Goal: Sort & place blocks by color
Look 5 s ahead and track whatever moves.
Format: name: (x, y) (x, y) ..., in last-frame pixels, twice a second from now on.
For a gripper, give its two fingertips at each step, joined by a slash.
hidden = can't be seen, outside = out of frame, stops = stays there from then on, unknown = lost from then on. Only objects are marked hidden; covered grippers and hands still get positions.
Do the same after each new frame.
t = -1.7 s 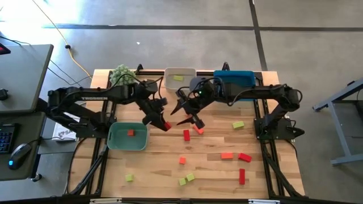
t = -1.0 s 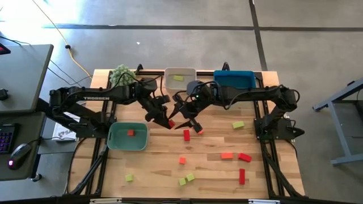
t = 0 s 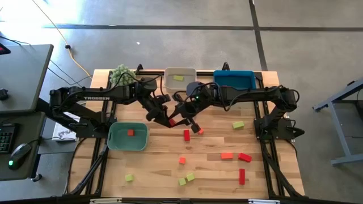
small red cube: (172, 122) (170, 116) (174, 105) hidden hidden hidden (225, 77) hidden (221, 80) hidden (221, 80)
robot's left gripper: (173, 125)/(171, 127) (174, 115)/(172, 117) (172, 104)/(170, 106) (172, 93)/(171, 96) (173, 85)/(173, 88) (172, 83)/(173, 85) (172, 83)/(173, 85) (172, 82)/(174, 85) (172, 82)/(173, 85) (171, 84)/(172, 87) (169, 90)/(171, 94)
robot's right gripper: (171, 125)/(169, 120) (170, 120)/(168, 115) (170, 109)/(170, 104) (190, 90)/(192, 86) (213, 74)/(216, 71) (221, 72)/(224, 70) (221, 79)/(224, 77) (224, 85)/(230, 80) (224, 87)/(230, 82) (223, 100)/(227, 93) (219, 118)/(222, 110)

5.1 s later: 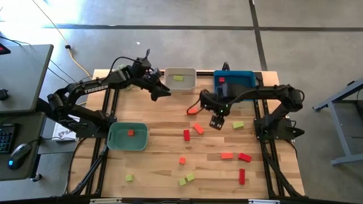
robot's right gripper: (217, 121)/(221, 114) (225, 126)/(227, 117) (237, 129)/(237, 121) (240, 131)/(238, 123) (238, 128)/(237, 121) (238, 127)/(237, 119) (236, 127)/(236, 122) (231, 127)/(232, 124) (208, 117)/(209, 114) (190, 84)/(192, 81) (179, 73)/(181, 71)

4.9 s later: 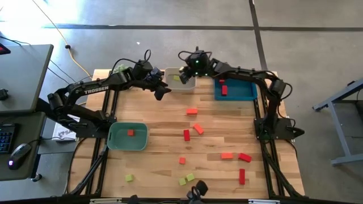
robot's left gripper: (168, 86)/(171, 90) (169, 87)/(171, 92) (170, 90)/(172, 95) (174, 86)/(175, 93) (180, 82)/(181, 91) (189, 86)/(190, 94) (190, 99)/(191, 108) (189, 104)/(189, 112) (188, 107)/(188, 115) stops
robot's right gripper: (180, 71)/(182, 69) (180, 78)/(184, 75) (180, 73)/(185, 68) (188, 66)/(194, 61) (191, 65)/(197, 60) (192, 58)/(198, 53) (194, 60)/(200, 54) stops

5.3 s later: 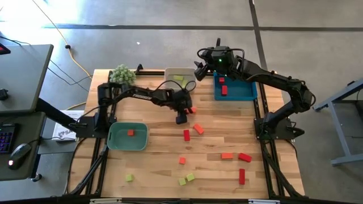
orange rectangular block: (191, 111) (178, 103) (153, 105) (145, 116) (137, 126) (131, 135) (130, 136) (130, 145) (130, 145) (130, 145) hidden
robot's left gripper: (187, 109)/(187, 113) (173, 102)/(174, 105) (148, 105)/(150, 109) (136, 123)/(138, 126) (129, 132)/(130, 136) (127, 132)/(127, 137) (126, 132)/(126, 138) (124, 133)/(125, 141) (124, 133)/(125, 141) (125, 134)/(127, 141) (135, 128)/(137, 136)
robot's right gripper: (195, 62)/(201, 56) (194, 63)/(199, 57) (195, 66)/(200, 60) (193, 80)/(198, 74) (198, 111)/(202, 106) (215, 134)/(221, 129) (232, 145)/(238, 138) (241, 156)/(246, 149) (243, 159)/(247, 153) (242, 160)/(246, 153) (242, 159)/(245, 155)

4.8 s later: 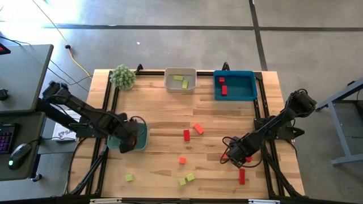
red rectangular block: (244, 158) (244, 160) (226, 152) hidden hidden (223, 86) (226, 86) (228, 84) stops
robot's left gripper: (130, 132)/(132, 140) (143, 117)/(145, 125) (152, 104)/(156, 111) (154, 101)/(158, 108) (154, 103)/(158, 109) (155, 103)/(158, 109) (156, 102)/(160, 108) (156, 103)/(160, 109) (147, 124)/(150, 130) (134, 147)/(136, 154) (118, 164)/(120, 172)
robot's right gripper: (242, 159)/(247, 153) (240, 160)/(243, 158) (223, 151)/(225, 149) (212, 122)/(214, 119) (217, 90)/(219, 87) (227, 78)/(229, 76) (230, 80)/(233, 77) (229, 79)/(235, 75) (226, 69)/(232, 65) (226, 65)/(232, 61) (225, 70)/(232, 66)

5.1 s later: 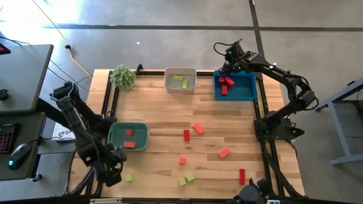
small green cube: (129, 178) (129, 178) hidden hidden hidden hidden (154, 121) (165, 87) (170, 74) (173, 75) (174, 77)
robot's left gripper: (117, 166)/(119, 174) (122, 171)/(124, 180) (128, 175)/(128, 184) (129, 173)/(130, 181) (132, 177)/(132, 182) (138, 164)/(139, 168) (155, 119)/(157, 123) (163, 83)/(165, 86) (169, 73)/(171, 76) (173, 75)/(174, 78) (173, 76)/(175, 80)
robot's right gripper: (225, 70)/(231, 67) (226, 74)/(232, 71) (226, 74)/(233, 71) (226, 74)/(233, 72) (226, 75)/(233, 72) (224, 76)/(230, 73) (222, 77)/(228, 74) (214, 78)/(219, 76) (198, 81)/(203, 78) (193, 93)/(198, 90) (190, 109)/(196, 105)

